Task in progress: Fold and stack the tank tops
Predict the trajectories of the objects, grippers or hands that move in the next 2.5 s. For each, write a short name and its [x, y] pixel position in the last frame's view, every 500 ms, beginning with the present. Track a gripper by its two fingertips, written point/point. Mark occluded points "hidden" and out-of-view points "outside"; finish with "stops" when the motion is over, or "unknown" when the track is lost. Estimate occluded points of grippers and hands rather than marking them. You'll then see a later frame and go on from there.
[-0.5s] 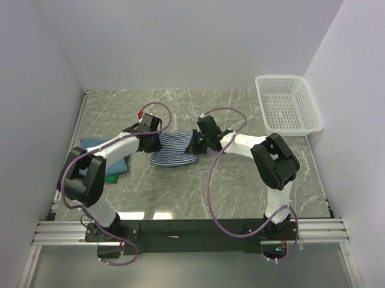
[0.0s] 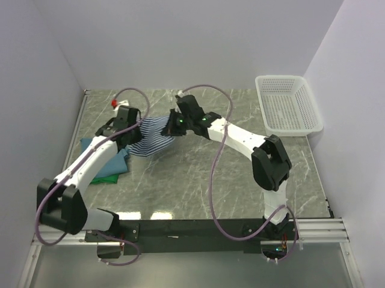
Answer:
blue and white striped tank top: [150, 137] [118, 148] [104, 160] stops
robot's left gripper: [138, 137]/[138, 137] [96, 151]/[96, 151] [78, 168]/[84, 163] [66, 169]/[74, 158] [90, 140]/[100, 131] [168, 152]/[178, 151]
robot's right gripper: [162, 134]/[162, 134] [127, 142]/[127, 142] [114, 160]/[118, 160] [119, 155]/[127, 155] [153, 132]/[163, 133] [204, 143]/[218, 143]

